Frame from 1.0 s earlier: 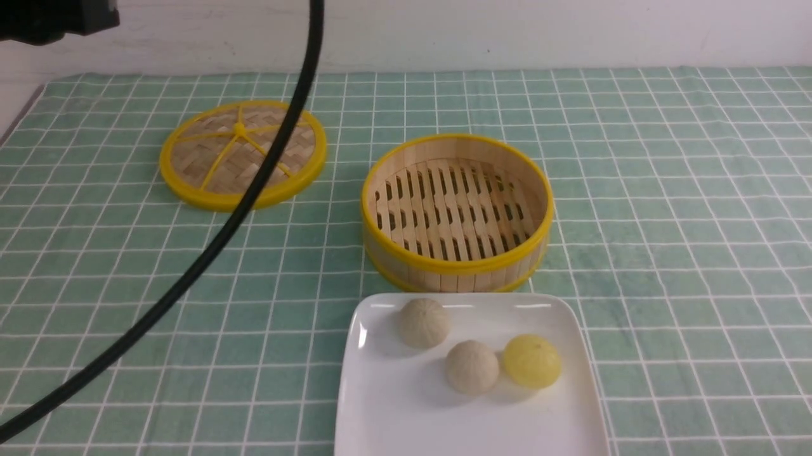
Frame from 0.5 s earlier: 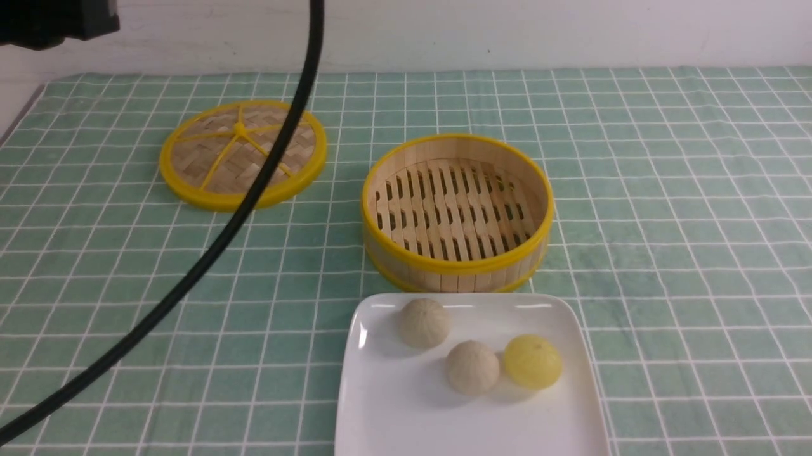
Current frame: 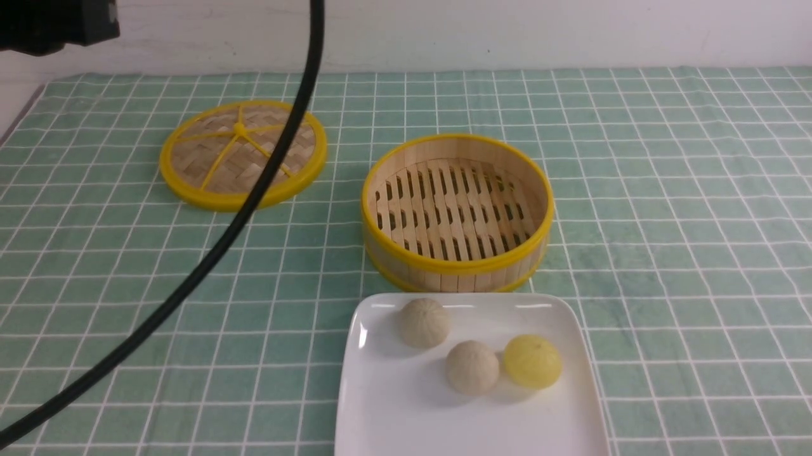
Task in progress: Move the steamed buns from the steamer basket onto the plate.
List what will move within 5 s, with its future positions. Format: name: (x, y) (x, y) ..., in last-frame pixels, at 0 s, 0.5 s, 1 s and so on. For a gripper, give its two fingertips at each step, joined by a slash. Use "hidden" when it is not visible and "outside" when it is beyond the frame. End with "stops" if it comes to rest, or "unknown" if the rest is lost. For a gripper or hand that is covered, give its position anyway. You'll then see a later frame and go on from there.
robot's left gripper: outside outside outside outside outside outside outside outside (92, 173)/(134, 183) (57, 409)/(95, 407) outside

